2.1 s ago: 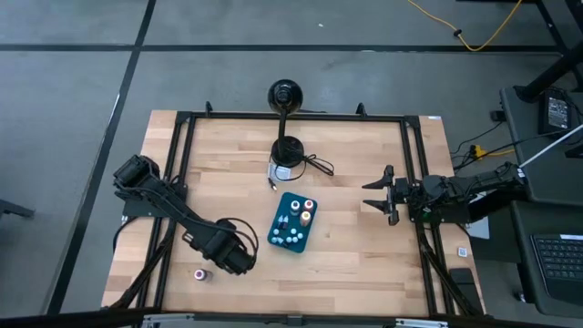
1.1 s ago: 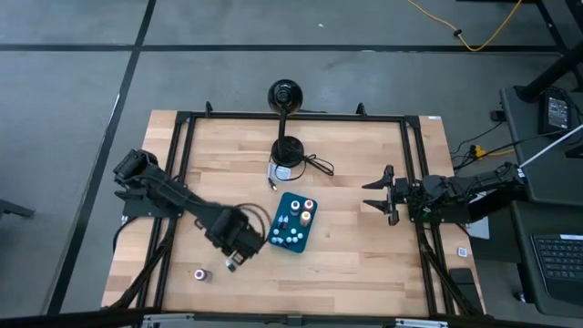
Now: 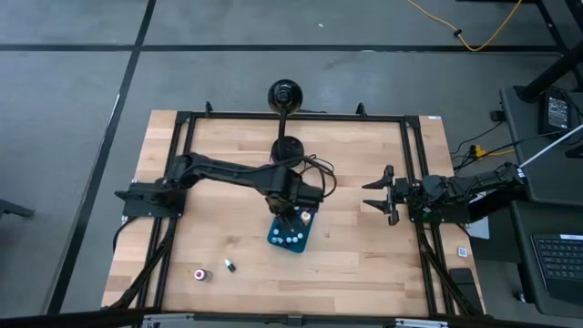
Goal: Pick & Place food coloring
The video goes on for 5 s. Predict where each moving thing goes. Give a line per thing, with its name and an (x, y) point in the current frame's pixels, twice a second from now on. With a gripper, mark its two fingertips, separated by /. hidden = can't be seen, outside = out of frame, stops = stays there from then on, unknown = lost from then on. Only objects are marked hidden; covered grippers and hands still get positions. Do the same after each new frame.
robot's left gripper: (281, 211)/(284, 217) (287, 217)/(290, 223) (288, 215)/(292, 224) (269, 208)/(278, 220) (242, 224)/(253, 234) (224, 245)/(237, 254) (223, 247)/(237, 255) (239, 270)/(255, 273) (260, 290)/(276, 289) (237, 264)/(252, 261) (229, 255)/(243, 250)

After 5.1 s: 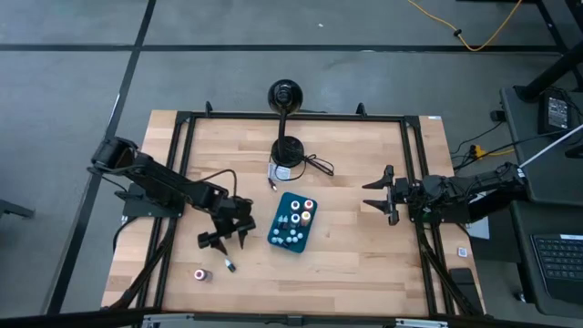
robot's left gripper: (229, 254)/(243, 249) (228, 256)/(241, 250) (238, 247)/(249, 239) (227, 255)/(240, 248) (222, 259)/(235, 253) (219, 263)/(231, 257) (221, 263)/(234, 257) (226, 265)/(238, 258) (227, 265)/(240, 259) (228, 264)/(238, 259) (227, 264)/(235, 261)

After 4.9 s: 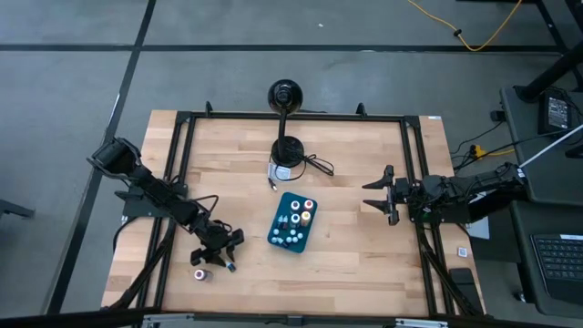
robot's left gripper: (227, 264)/(235, 261) (228, 264)/(233, 262) (230, 262)/(234, 261) (246, 233)/(250, 233) (268, 222)/(269, 225) (284, 231)/(284, 235) (296, 236)/(295, 240) (290, 232)/(290, 236) (289, 232)/(288, 236) (289, 233)/(289, 237) (288, 228)/(287, 237)

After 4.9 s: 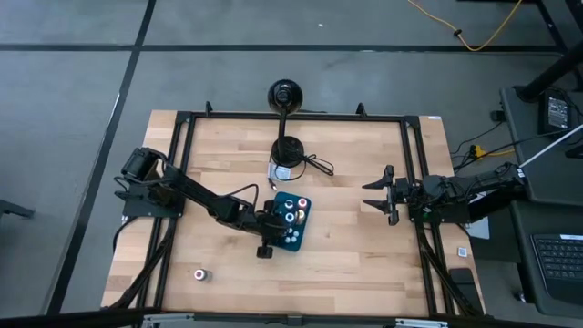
red food coloring bottle: (203, 275) (203, 275) (203, 275) (203, 275) (203, 275) hidden hidden hidden hidden hidden (196, 258)
robot's left gripper: (288, 230)/(287, 238) (290, 225)/(289, 236) (263, 233)/(265, 243) (231, 252)/(238, 260) (192, 254)/(202, 260) (183, 268)/(193, 276) (193, 272)/(202, 281) (196, 274)/(204, 283) (198, 272)/(206, 281) (200, 266)/(204, 277) (192, 247)/(189, 259)

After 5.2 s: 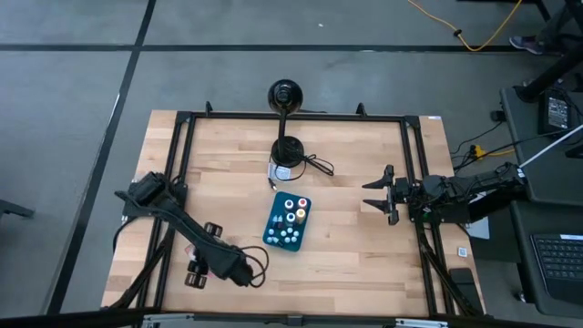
red food coloring bottle: (196, 258) (196, 258) hidden (196, 258) (196, 258) (196, 258) (196, 257) (197, 257) (197, 257) (208, 253) (235, 241)
robot's left gripper: (196, 249)/(192, 260) (213, 264)/(207, 275) (211, 274)/(203, 283) (206, 273)/(197, 281) (206, 273)/(195, 284) (206, 268)/(194, 277) (212, 265)/(200, 275) (209, 262)/(198, 272) (208, 264)/(199, 272) (213, 269)/(207, 274) (249, 255)/(247, 263)

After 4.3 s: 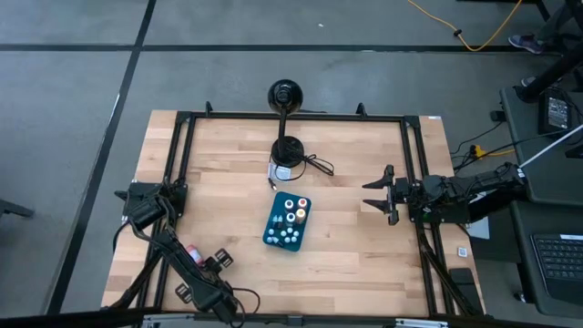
red food coloring bottle: (197, 258) (224, 246) (251, 233) (272, 221) (278, 212) (278, 207) (279, 205) stops
robot's left gripper: (206, 265)/(201, 270) (236, 269)/(232, 276) (266, 234)/(266, 242) (278, 217)/(279, 225) (285, 206)/(286, 213) (285, 202)/(286, 209) (285, 200)/(286, 207) (285, 197)/(286, 208) (283, 196)/(284, 209) (267, 199)/(266, 220) (242, 172)/(238, 196)

